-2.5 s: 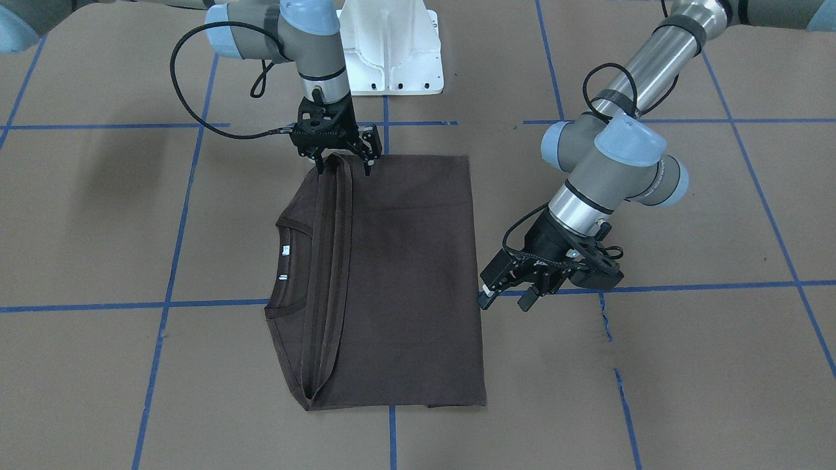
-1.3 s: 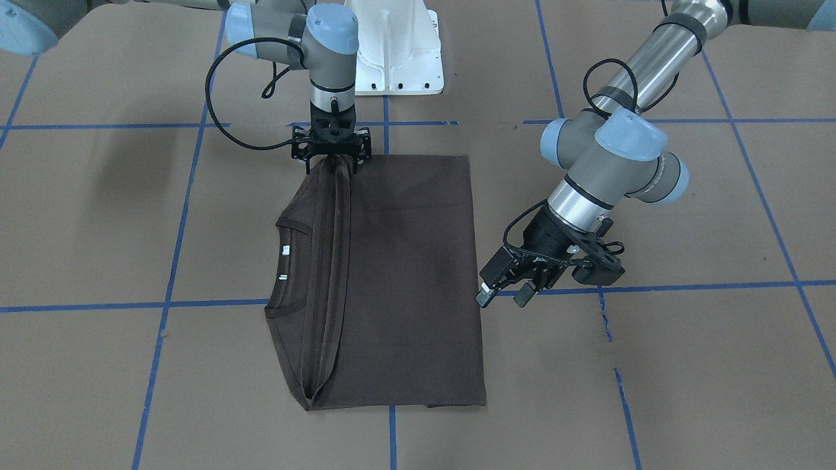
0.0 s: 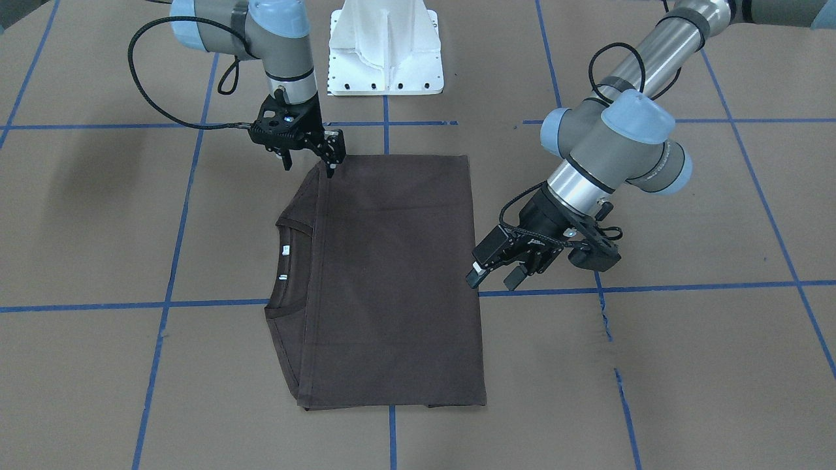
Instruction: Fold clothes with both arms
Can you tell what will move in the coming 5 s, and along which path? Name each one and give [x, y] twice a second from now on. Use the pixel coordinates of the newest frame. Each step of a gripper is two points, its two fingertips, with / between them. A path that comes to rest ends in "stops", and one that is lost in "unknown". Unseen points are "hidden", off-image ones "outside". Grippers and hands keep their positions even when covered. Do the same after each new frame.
robot's left gripper: [505, 289]/[470, 286] [506, 290]/[471, 286] [506, 290]/[471, 286] [508, 289]/[473, 286] [510, 289]/[475, 287] [508, 286]/[474, 283] [505, 222]/[472, 221] [486, 164]/[456, 167] [473, 158]/[446, 162] [459, 158]/[443, 160] [452, 156]/[452, 156]
robot's right gripper: [329, 176]/[288, 169] [341, 172]/[315, 161] [339, 173]/[315, 160] [338, 173]/[316, 162] [333, 170]/[324, 165] [331, 164]/[331, 163] [327, 151]/[326, 150] stops

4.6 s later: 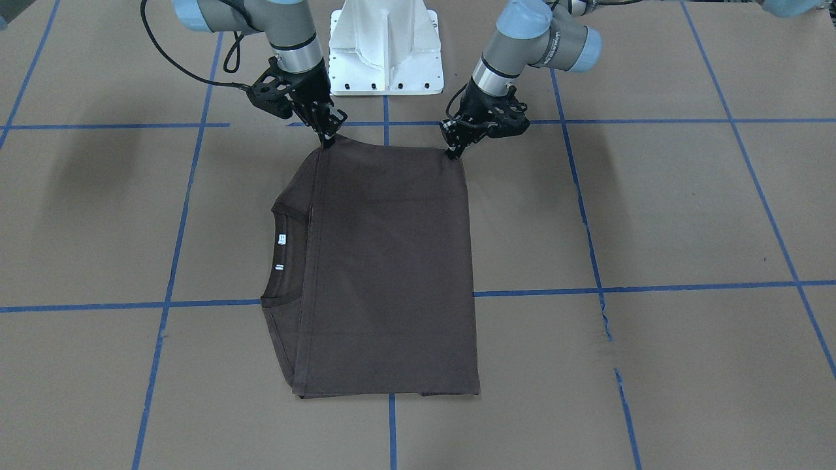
dark brown T-shirt: [379, 272] [379, 268] [379, 267] [379, 268] [379, 268] [379, 273] [379, 280] [380, 287] stops
robot's left gripper: [454, 158]/[447, 159] [451, 151]/[450, 151] [455, 108]/[454, 108] [452, 112]/[451, 112] [466, 194]/[465, 194] [468, 281]/[467, 281] [522, 322]/[499, 329] [545, 277]/[502, 284] [633, 250]/[584, 244] [826, 258]/[766, 246] outside
robot's right gripper: [329, 147]/[328, 146] [330, 144]/[329, 144] [324, 111]/[323, 111] [323, 135]/[322, 134] [320, 214]/[319, 214] [330, 305]/[329, 304] [337, 370]/[309, 351] [322, 378]/[281, 349] [196, 358]/[152, 342] [19, 352]/outside outside

